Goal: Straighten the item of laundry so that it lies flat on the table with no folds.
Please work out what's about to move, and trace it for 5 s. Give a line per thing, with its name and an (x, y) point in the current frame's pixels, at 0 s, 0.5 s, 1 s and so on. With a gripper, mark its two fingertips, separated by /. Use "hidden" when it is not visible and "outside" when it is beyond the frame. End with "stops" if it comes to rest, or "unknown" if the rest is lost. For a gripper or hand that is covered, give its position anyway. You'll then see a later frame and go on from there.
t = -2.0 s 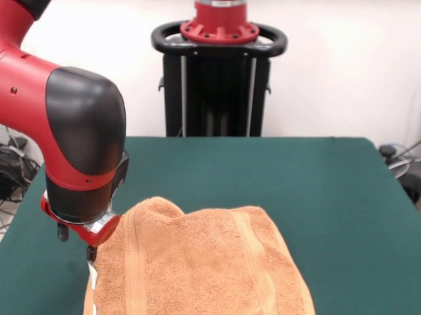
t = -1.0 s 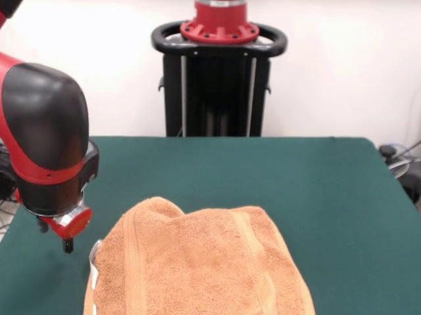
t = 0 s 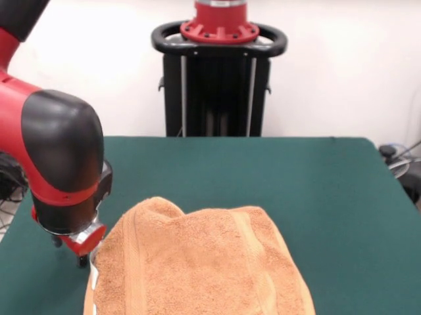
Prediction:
gripper: (81, 262)/(64, 249) (79, 251)/(62, 238) (64, 201)/(46, 186) (72, 197)/(51, 182) (108, 213)/(87, 200) (123, 223)/(103, 210) (133, 231)/(114, 219) (142, 254)/(123, 242) (148, 262)/(128, 250) (148, 263)/(128, 251) (147, 264)/(130, 254)

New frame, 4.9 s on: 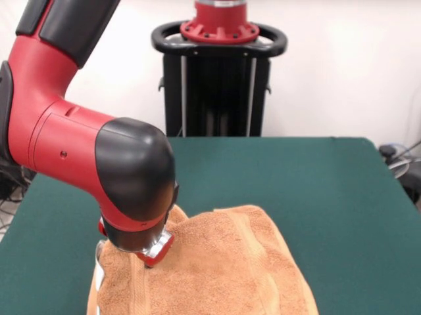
gripper: (148, 263)/(128, 251) (140, 265)/(140, 265) (140, 264)/(140, 264) (155, 255)/(155, 255) (167, 243)/(167, 243) (176, 249)/(157, 238) (175, 247)/(155, 236) (178, 231)/(156, 219) (179, 210)/(156, 198) (185, 205)/(162, 193) (200, 195)/(178, 184)

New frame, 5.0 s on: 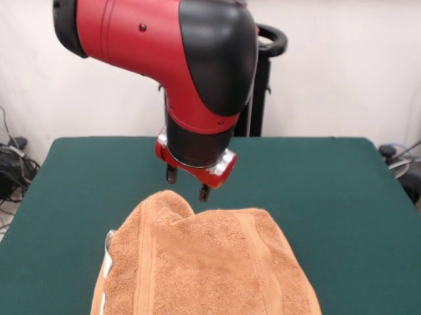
gripper: (199, 196)/(177, 185) (205, 191)/(184, 180) (205, 194)/(185, 183) (203, 204)/(183, 194) (203, 221)/(185, 212) (204, 225)/(185, 216) (199, 224)/(191, 220) (195, 223)/(195, 223) (195, 223)/(195, 223) (192, 205)/(192, 205) (167, 171)/(167, 171)

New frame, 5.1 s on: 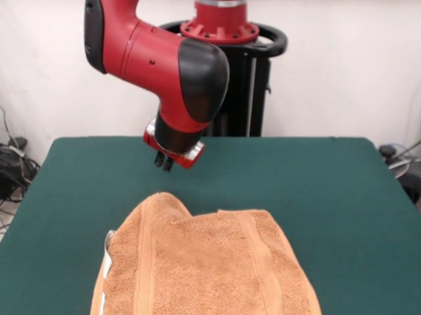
gripper: (165, 167)/(165, 167) (169, 172)/(153, 162) (164, 177)/(147, 168) (158, 187)/(141, 177) (150, 191)/(133, 182) (144, 189)/(126, 179) (137, 194)/(119, 182) (132, 206)/(113, 195) (125, 219)/(105, 207) (147, 204)/(128, 193) (152, 195)/(132, 184)

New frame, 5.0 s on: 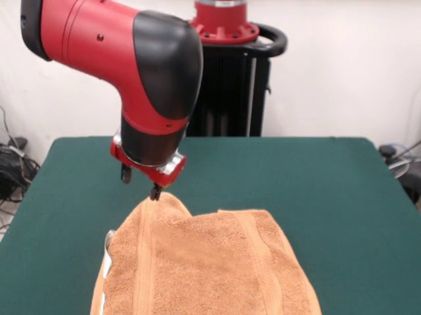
gripper: (152, 195)/(132, 184) (146, 203)/(125, 192) (150, 218)/(129, 207) (171, 220)/(149, 211) (173, 214)/(152, 205) (180, 222)/(160, 214) (193, 219)/(174, 210) (194, 230)/(175, 222) (193, 233)/(174, 224) (192, 233)/(176, 226) (184, 232)/(184, 232)

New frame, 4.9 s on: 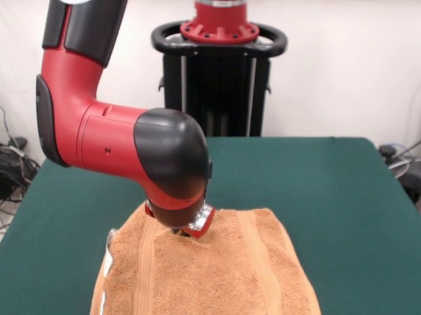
orange towel: (205, 276) (203, 274) (200, 264) (193, 242) (189, 225) (188, 221) stops
gripper: (184, 232)/(184, 232) (185, 228)/(185, 228) (180, 216)/(180, 216) (174, 196)/(174, 196) (175, 186)/(175, 186) (177, 183)/(177, 183) (177, 183)/(177, 183) (181, 184)/(163, 178) (157, 178)/(139, 172) (109, 181)/(90, 172) (67, 199)/(47, 187)

